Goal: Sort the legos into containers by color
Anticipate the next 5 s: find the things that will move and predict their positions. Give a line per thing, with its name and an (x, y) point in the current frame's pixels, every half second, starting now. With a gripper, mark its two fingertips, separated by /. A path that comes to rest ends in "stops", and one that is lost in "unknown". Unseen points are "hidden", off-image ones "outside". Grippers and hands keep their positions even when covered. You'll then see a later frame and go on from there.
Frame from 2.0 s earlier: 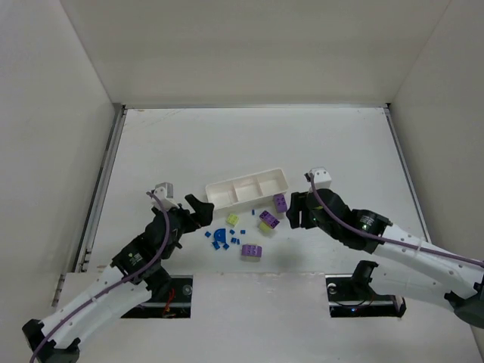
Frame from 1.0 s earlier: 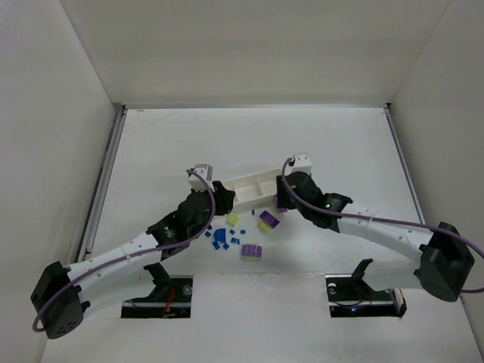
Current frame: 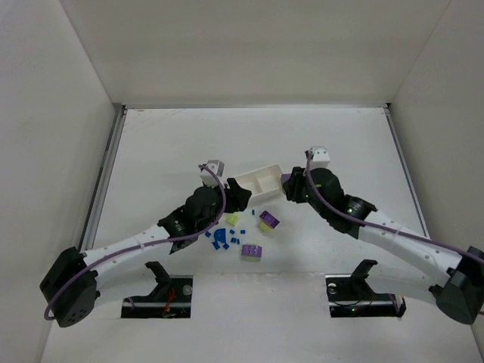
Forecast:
purple oval brick with blue print: (287, 182) (258, 177) (244, 167) (239, 168) (235, 172) (257, 169) (257, 178) (247, 183) (251, 189) stops
lime green brick: hidden (249, 177) (235, 166) (228, 168) (224, 171) (216, 179) (218, 185) (222, 188) hidden hidden hidden
robot's left gripper: (236, 190)/(250, 191) (232, 179)/(243, 175) (221, 179)/(227, 171) (220, 174)/(225, 167) (225, 171)/(227, 167) (213, 175)/(216, 172) (218, 184)/(225, 181) (219, 189)/(226, 186) (221, 188)/(230, 186) stops
robot's right gripper: (284, 184)/(293, 183) (257, 177)/(262, 178) (245, 167)/(246, 169) (237, 171)/(237, 174) (235, 172)/(235, 175) (259, 166)/(259, 168) (258, 178)/(264, 179) (245, 182)/(253, 183) (253, 176)/(258, 176) (260, 195)/(274, 193) (263, 220)/(281, 212)

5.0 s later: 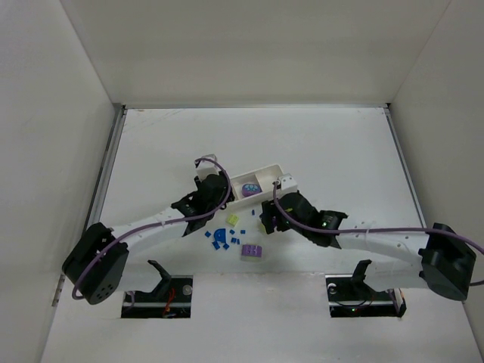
purple brick with orange print: (269, 219) hidden (271, 194) (258, 176) (248, 168) (245, 169) (247, 172) (255, 173) (260, 178) (260, 183) (255, 185)
lime green brick: (265, 228) (265, 228) (264, 202) (246, 180) (233, 168) (229, 169) (226, 172) (219, 174) (226, 181) hidden hidden
lime green brick: (266, 225) (266, 225) (267, 199) (251, 178) (239, 168) (237, 169) (238, 172) (247, 173) (251, 178) (251, 184) (246, 187)
robot's left gripper: (218, 189)/(230, 187) (223, 189)/(235, 187) (223, 187)/(239, 185) (222, 179)/(231, 175) (226, 176)/(230, 172) (225, 172)/(228, 169) (224, 174)/(227, 171) (213, 176)/(218, 173) (222, 184)/(229, 181) (216, 189)/(227, 184) (229, 183)/(241, 179)
robot's right gripper: (263, 220)/(281, 212) (263, 222)/(273, 217) (267, 197)/(275, 195) (255, 171)/(258, 173) (245, 164)/(245, 168) (240, 167)/(239, 172) (242, 169)/(240, 173) (252, 171)/(251, 175) (257, 174)/(259, 177) (258, 183)/(262, 185) (250, 183)/(255, 185)

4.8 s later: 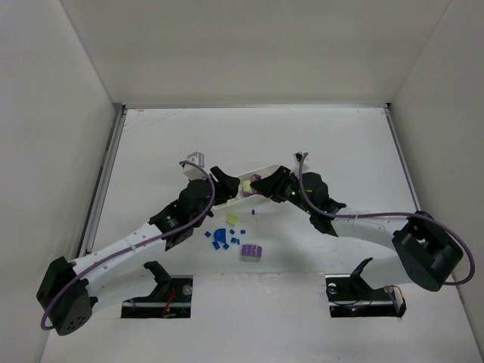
purple brick with orange print: (256, 185) (253, 185) (251, 186) (252, 185) (252, 182) (248, 179) (242, 186) stops
lime green brick: (247, 186) (245, 188) (244, 189) (240, 190) (233, 191) (224, 191) stops
robot's left gripper: (225, 183)/(237, 179) (236, 184)/(244, 181) (238, 184)/(246, 181) (239, 183)/(243, 181) (221, 189)/(225, 187) (214, 187)/(218, 185) (212, 189)/(216, 187) (213, 190)/(218, 188) (212, 189)/(217, 188) (207, 190)/(216, 187) (200, 179)/(210, 175)
robot's right gripper: (252, 184)/(256, 185) (248, 185)/(253, 186) (246, 186)/(250, 188) (246, 186)/(250, 188) (251, 181)/(254, 183) (244, 175)/(250, 177) (238, 184)/(250, 186) (249, 179)/(260, 180) (255, 184)/(267, 185) (247, 208)/(254, 206) (227, 218)/(240, 212)

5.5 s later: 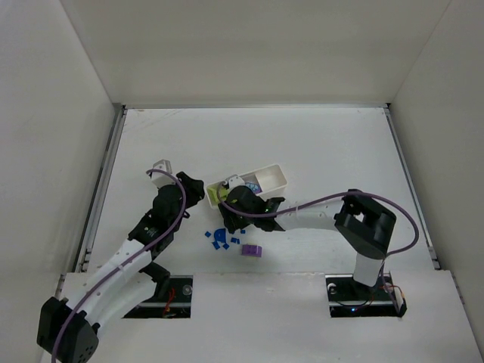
purple curved brick: (252, 250) (252, 250) (252, 250) (252, 250) (252, 250) hidden hidden hidden hidden (235, 192) (238, 201)
lime green brick: (251, 257) (251, 257) (251, 257) (251, 257) hidden hidden hidden hidden hidden hidden (245, 202)
robot's left gripper: (191, 185)/(201, 181) (192, 187)/(202, 183) (198, 197)/(207, 194) (217, 215)/(227, 214) (246, 236)/(262, 249) (252, 240)/(267, 258) (249, 239)/(264, 258) (249, 244)/(258, 256) (253, 232)/(263, 243) (228, 195)/(239, 192) (241, 204)/(246, 196)
robot's right gripper: (226, 224)/(239, 216) (231, 222)/(238, 218) (227, 205)/(234, 201) (236, 190)/(248, 186) (266, 194)/(278, 193) (269, 196)/(280, 195) (271, 193)/(282, 192) (270, 194)/(282, 193) (271, 195)/(283, 194) (277, 188)/(283, 187) (249, 221)/(260, 205)

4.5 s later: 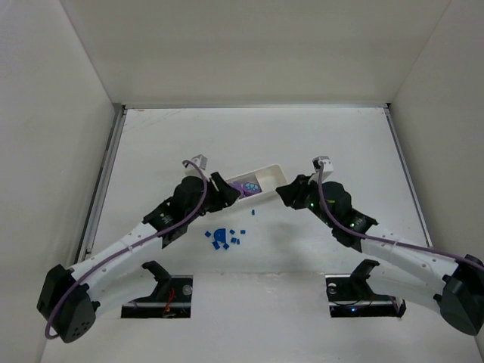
purple curved brick: (235, 192) (238, 200) (242, 206) (245, 209) (245, 209) (244, 207) (232, 200) (219, 187) (211, 186) (218, 188) hidden
lime green brick: hidden (245, 202) (249, 208) (251, 210) (252, 209) (252, 207) (253, 203) (239, 198) (226, 195) (224, 195) hidden
robot's left gripper: (228, 195)/(239, 192) (241, 204)/(246, 196) (248, 214)/(252, 206) (248, 217)/(252, 210) (243, 212)/(246, 205) (244, 208)/(246, 202) (238, 206)/(239, 200) (216, 190)/(216, 185) (203, 188)/(207, 183) (212, 188)/(218, 185) (234, 184)/(243, 183)
robot's right gripper: (277, 188)/(283, 187) (249, 221)/(260, 205) (246, 217)/(259, 199) (247, 215)/(253, 207) (247, 215)/(252, 207) (246, 215)/(252, 206) (245, 213)/(251, 205) (237, 205)/(244, 198) (224, 191)/(232, 187) (228, 185)/(240, 180) (275, 168)/(281, 168)

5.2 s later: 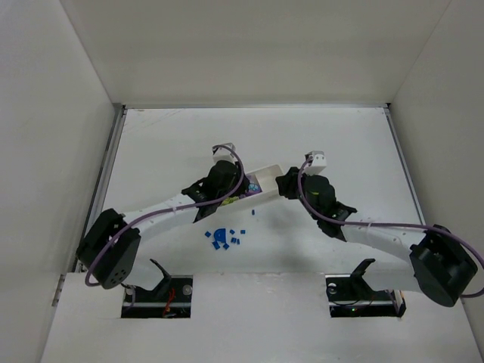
blue arch piece: (220, 235) (220, 235) (220, 235) (220, 235) (220, 235) (220, 235) hidden hidden hidden (268, 183) (268, 183)
robot's left gripper: (239, 182)/(248, 181) (247, 183)/(255, 183) (242, 184)/(251, 185) (238, 171)/(249, 172) (202, 204)/(207, 203) (192, 221)/(199, 218) (191, 222)/(199, 219) (193, 223)/(201, 220) (204, 229)/(214, 227) (209, 236)/(223, 237) (211, 239)/(221, 239)
robot's right gripper: (277, 177)/(286, 177) (277, 175)/(289, 175) (276, 173)/(291, 174) (278, 175)/(286, 175) (236, 222)/(242, 220) (215, 238)/(231, 229) (214, 236)/(229, 228) (219, 233)/(228, 228) (243, 191)/(253, 189) (267, 172)/(280, 172) (266, 168)/(283, 168)

